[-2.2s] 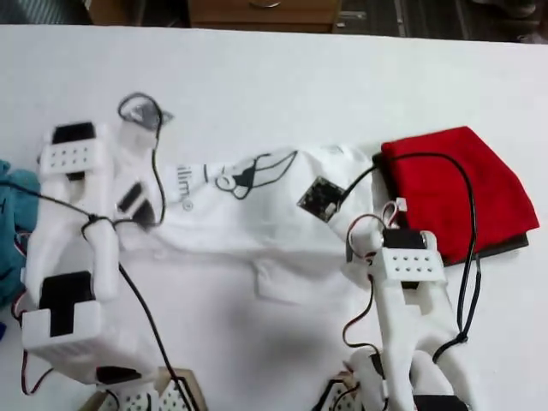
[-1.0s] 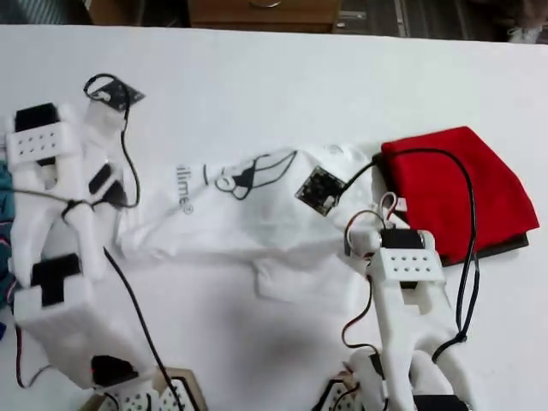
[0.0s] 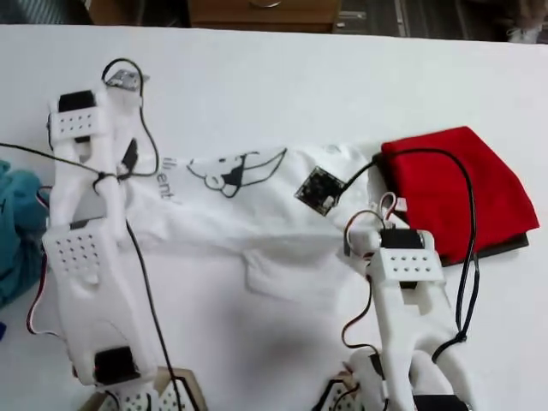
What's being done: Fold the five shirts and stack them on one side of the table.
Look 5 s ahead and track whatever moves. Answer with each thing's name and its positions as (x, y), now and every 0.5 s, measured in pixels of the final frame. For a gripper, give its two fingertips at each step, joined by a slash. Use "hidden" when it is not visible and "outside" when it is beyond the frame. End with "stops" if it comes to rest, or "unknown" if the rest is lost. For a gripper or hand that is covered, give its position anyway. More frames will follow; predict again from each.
left gripper: (126, 182)/(131, 182) (121, 178)/(135, 185) (134, 186)/(157, 203) (151, 206)/(176, 228) (135, 201)/(158, 218) (122, 200)/(147, 218) (124, 235)/(152, 245) (122, 248)/(150, 256) (122, 244)/(138, 249) (125, 238)/(132, 240) (114, 229)/(120, 230)
right gripper: (347, 259)/(351, 265) (332, 271)/(339, 284) (329, 267)/(337, 286) (350, 246)/(358, 267) (313, 267)/(322, 285) (303, 278)/(314, 295) stops

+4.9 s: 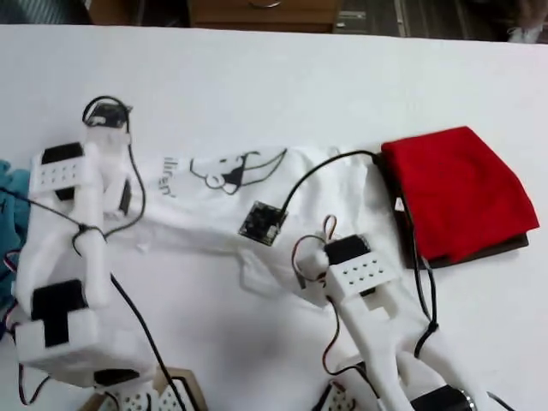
left gripper: (116, 228)/(122, 229) (105, 234)/(112, 237) (98, 219)/(125, 235) (134, 196)/(159, 206) (141, 196)/(163, 206) (134, 174)/(152, 183) (150, 179)/(170, 187) (140, 174)/(159, 184) (127, 161)/(142, 165) (121, 152)/(133, 153) (117, 155)/(131, 156)
right gripper: (303, 280)/(314, 297) (303, 278)/(314, 295) (313, 266)/(324, 284) (281, 283)/(293, 301) (279, 283)/(290, 300) (282, 267)/(292, 284) (306, 190)/(315, 205) (307, 168)/(315, 177) (315, 160)/(322, 171) (284, 186)/(292, 202) (260, 266)/(271, 285)

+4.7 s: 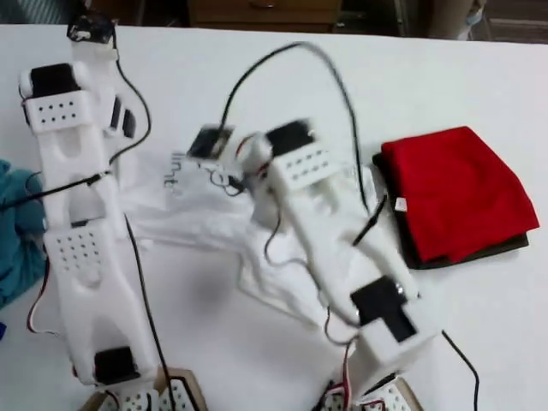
left gripper: (120, 149)/(133, 151) (115, 158)/(129, 160) (106, 160)/(121, 161) (98, 162)/(112, 163) (91, 163)/(105, 164) (90, 164)/(104, 165) (89, 164)/(103, 165) (84, 166)/(98, 167) (80, 168)/(94, 169) stops
right gripper: (261, 205)/(271, 225) (259, 306)/(271, 325) (258, 304)/(269, 323) (256, 302)/(267, 321) (254, 304)/(266, 324) (253, 318)/(264, 337) (255, 323)/(265, 341) (256, 316)/(266, 334) (253, 313)/(263, 331) (249, 312)/(260, 329) (252, 304)/(259, 319)

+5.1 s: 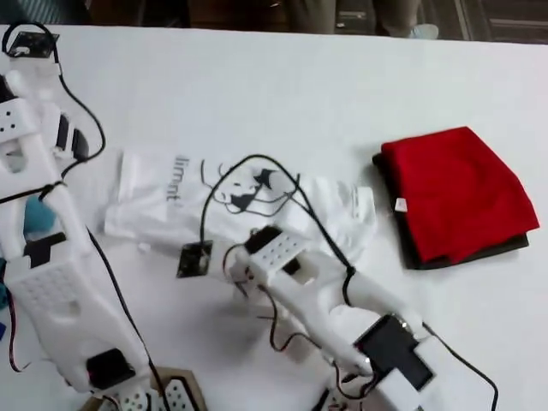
white printed shirt: (254, 225) (253, 221) (252, 215) stops
right gripper: (253, 302)/(259, 316) (267, 240)/(272, 246) (284, 209)/(290, 216) (288, 187)/(296, 201) (293, 178)/(303, 199) (299, 209)/(310, 233) (304, 208)/(313, 232) (308, 207)/(317, 230) (307, 209)/(316, 233) (302, 211)/(313, 235) (295, 213)/(306, 236)

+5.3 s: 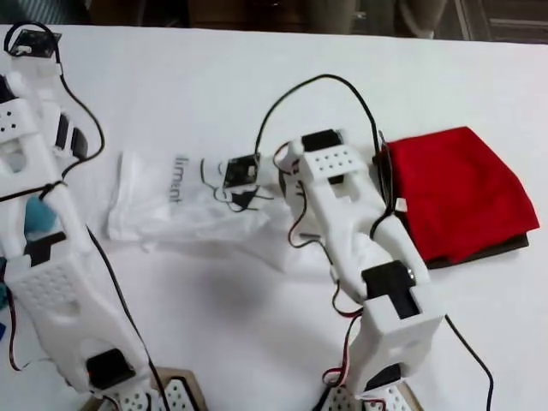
white printed shirt: (252, 212) (252, 212) (252, 212) (252, 212) (252, 212) (252, 212) (252, 207) (251, 202) (251, 198) (251, 194) (251, 193)
left gripper: (75, 168)/(89, 170) (75, 168)/(89, 170) (75, 168)/(89, 170) (75, 168)/(89, 170) (75, 168)/(89, 170) (75, 168)/(89, 170) (75, 168)/(89, 170) (75, 168)/(89, 170) (75, 168)/(89, 170) (97, 159)/(111, 162) (112, 159)/(127, 164)
right gripper: (293, 214)/(304, 236) (312, 199)/(320, 221) (305, 203)/(316, 230) (293, 213)/(306, 239) (294, 217)/(307, 241) (309, 211)/(317, 226) (324, 188)/(329, 197) (325, 185)/(330, 195) (330, 175)/(335, 185) (331, 161)/(337, 171) (323, 169)/(330, 186)

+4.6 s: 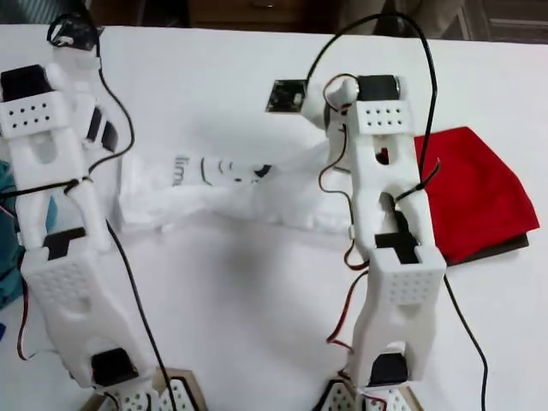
white printed shirt: (251, 193) (251, 193) (251, 193) (251, 198) (251, 199) (252, 199) (252, 201) (251, 204) (250, 209) stops
left gripper: (102, 157)/(116, 160) (115, 160)/(130, 164) (144, 175)/(162, 182) (153, 216)/(171, 226) (155, 226)/(173, 236) (155, 226)/(173, 236) (156, 229)/(174, 240) (157, 238)/(175, 248) (163, 260)/(179, 266) (165, 259)/(180, 264) (156, 240)/(172, 244)
right gripper: (331, 158)/(337, 169) (321, 172)/(328, 190) (314, 166)/(322, 186) (314, 170)/(321, 191) (315, 173)/(323, 194) (306, 186)/(314, 207) (293, 195)/(303, 216) (305, 180)/(313, 199) (301, 166)/(309, 182) (294, 146)/(302, 161) (285, 165)/(294, 183)

